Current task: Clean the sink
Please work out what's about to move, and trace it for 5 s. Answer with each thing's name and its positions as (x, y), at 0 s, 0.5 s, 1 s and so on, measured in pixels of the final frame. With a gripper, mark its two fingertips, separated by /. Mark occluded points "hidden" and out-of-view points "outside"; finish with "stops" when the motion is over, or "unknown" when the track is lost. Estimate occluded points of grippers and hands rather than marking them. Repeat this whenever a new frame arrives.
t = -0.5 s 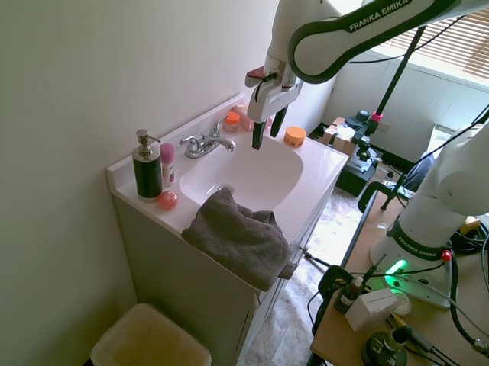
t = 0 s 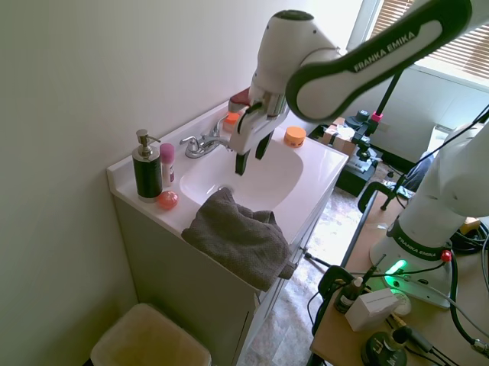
gray towel: (239, 238) (238, 239) (237, 239) (237, 237) (235, 225) (235, 210) (250, 205) (265, 192) (274, 178) (270, 172) (263, 177)
gripper: (258, 158)/(241, 173) (244, 196)/(224, 216) (241, 219)/(220, 239) (239, 219)/(218, 239) (231, 207)/(218, 214) (231, 206)/(225, 208) (251, 207)/(246, 210) (266, 188)/(262, 191) (271, 171)/(267, 174) (265, 165)/(261, 169) (258, 170)/(254, 173)

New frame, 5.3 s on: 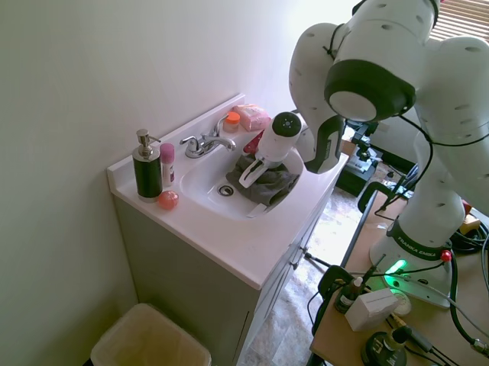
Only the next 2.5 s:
gray towel: (262, 179) (254, 185) (241, 194) (237, 199) (234, 204) (240, 216)
gripper: (257, 177)/(254, 181) (250, 183)/(246, 186) (237, 193)/(232, 196) (231, 205)/(226, 208) (228, 210)/(223, 212) (229, 204)/(224, 206)

